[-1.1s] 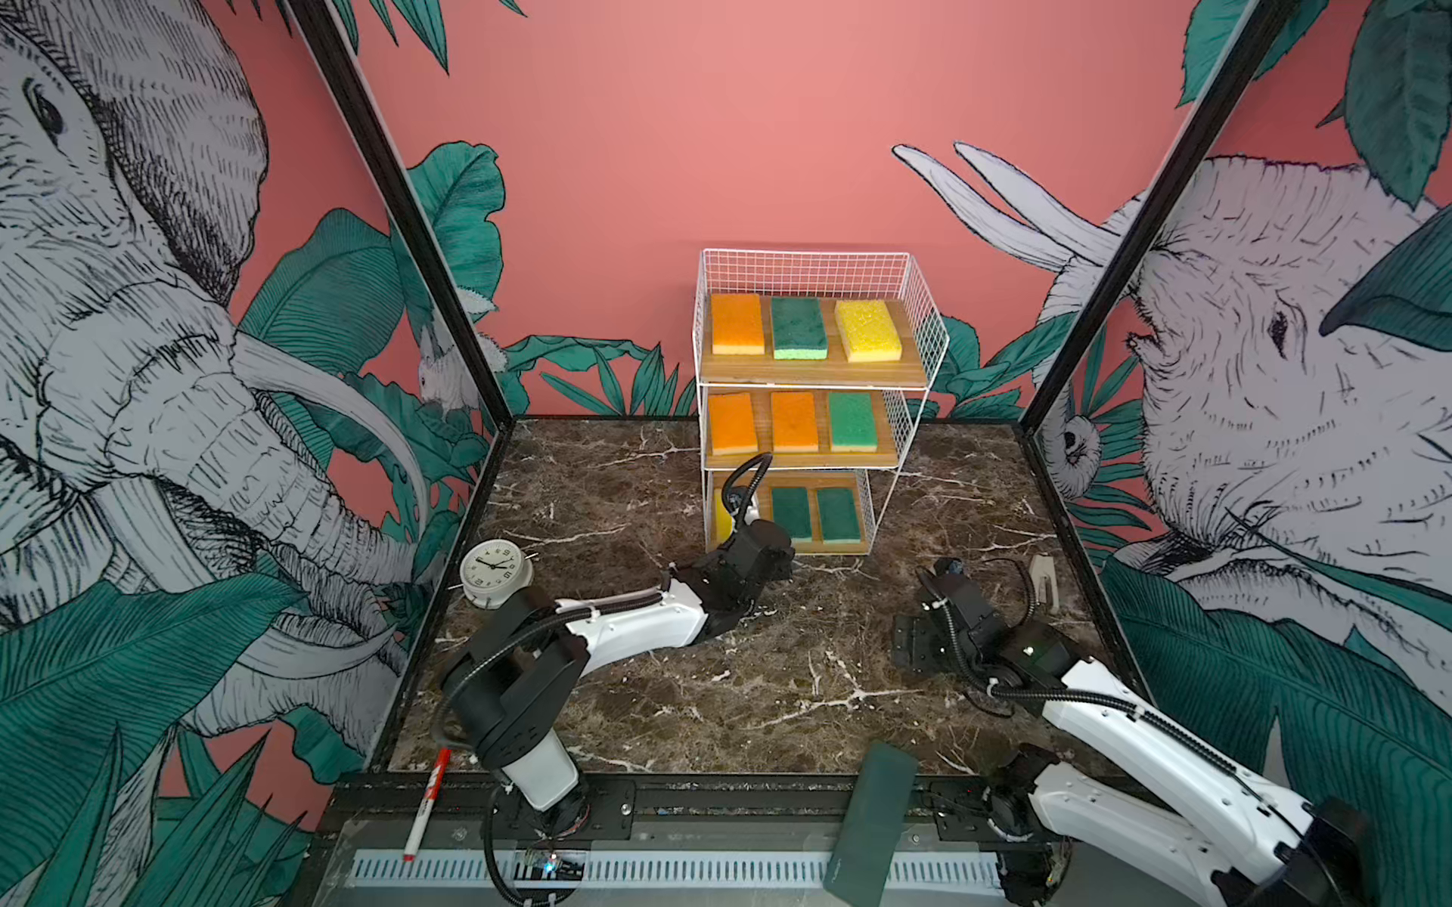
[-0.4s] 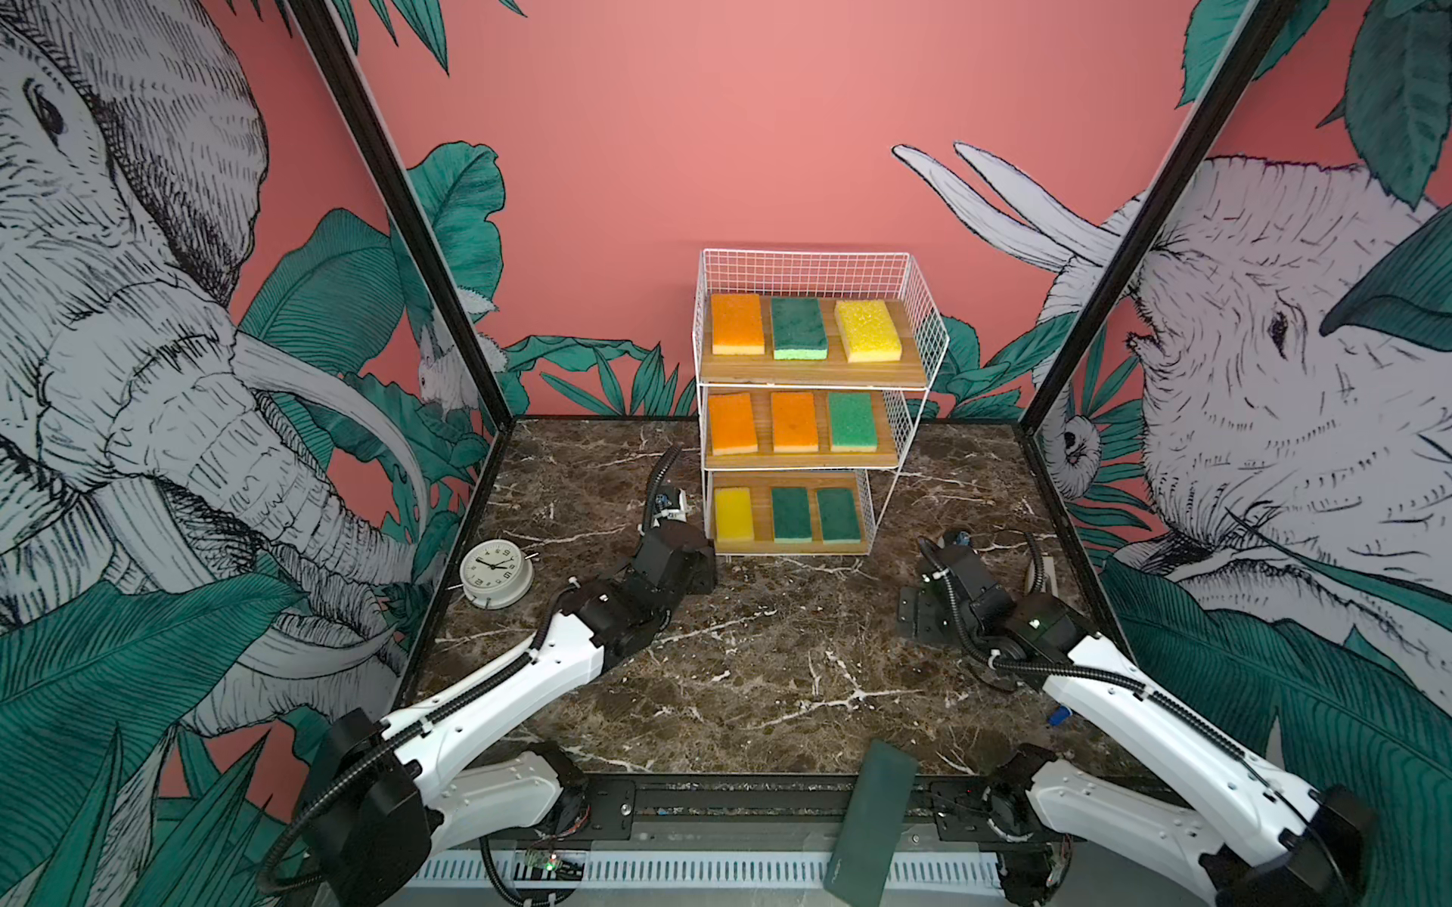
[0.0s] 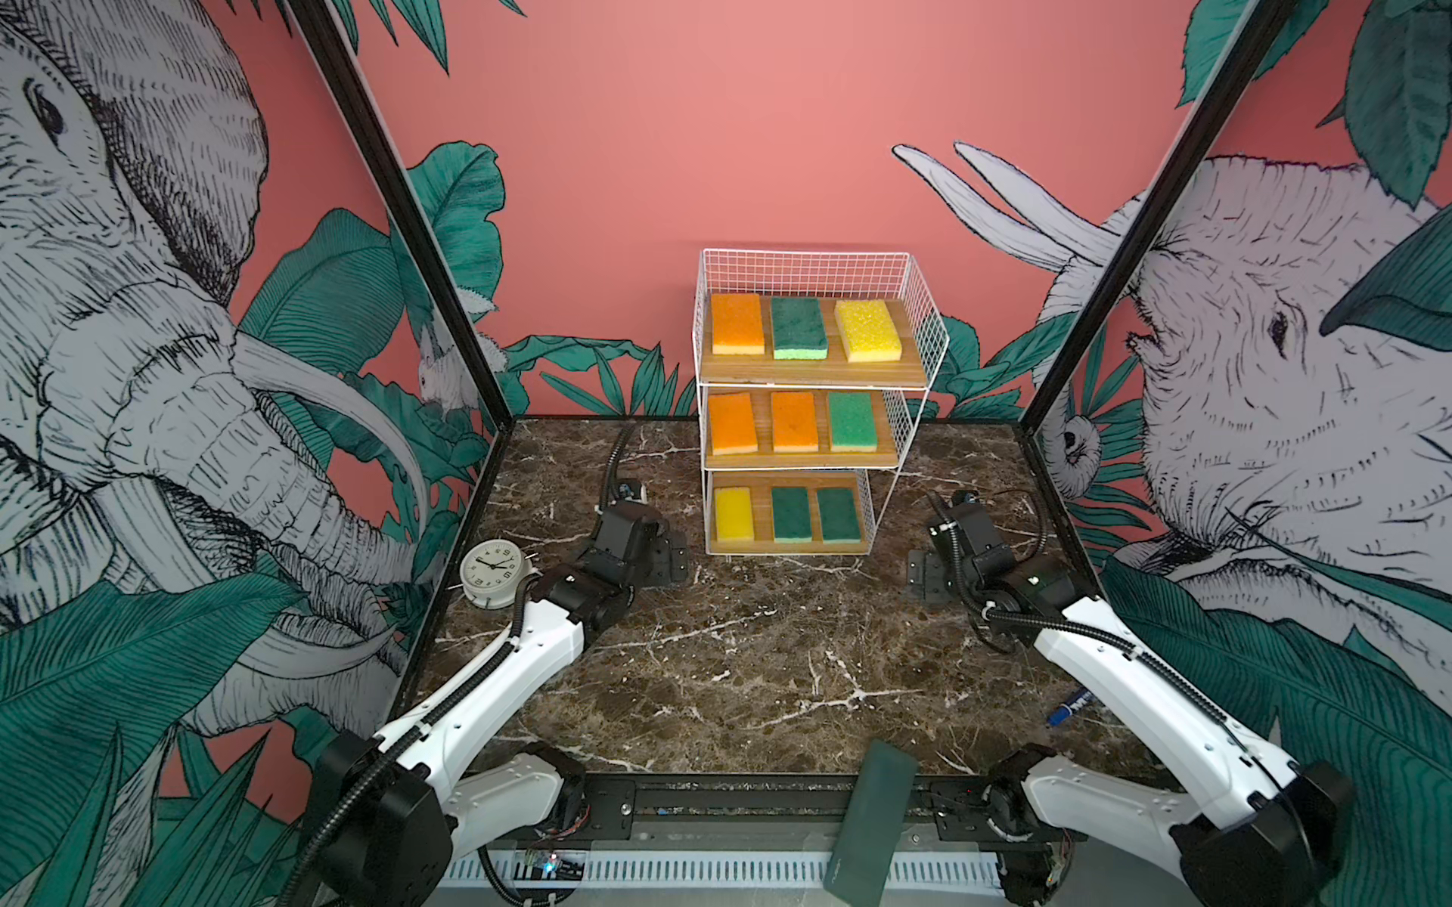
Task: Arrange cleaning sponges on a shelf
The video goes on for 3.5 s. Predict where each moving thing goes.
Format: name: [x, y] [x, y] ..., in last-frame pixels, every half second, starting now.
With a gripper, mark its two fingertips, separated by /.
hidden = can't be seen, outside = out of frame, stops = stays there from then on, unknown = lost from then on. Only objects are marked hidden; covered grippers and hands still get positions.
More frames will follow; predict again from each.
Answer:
robot's left gripper: [617, 545]/[677, 543] [575, 549]/[632, 543] [561, 528]/[616, 532] [554, 543]/[608, 543] stops
robot's right gripper: [918, 567]/[984, 571] [970, 561]/[1034, 577] [973, 569]/[1032, 587] [967, 546]/[1023, 561] [950, 556]/[1004, 565] [945, 539]/[998, 544] stops

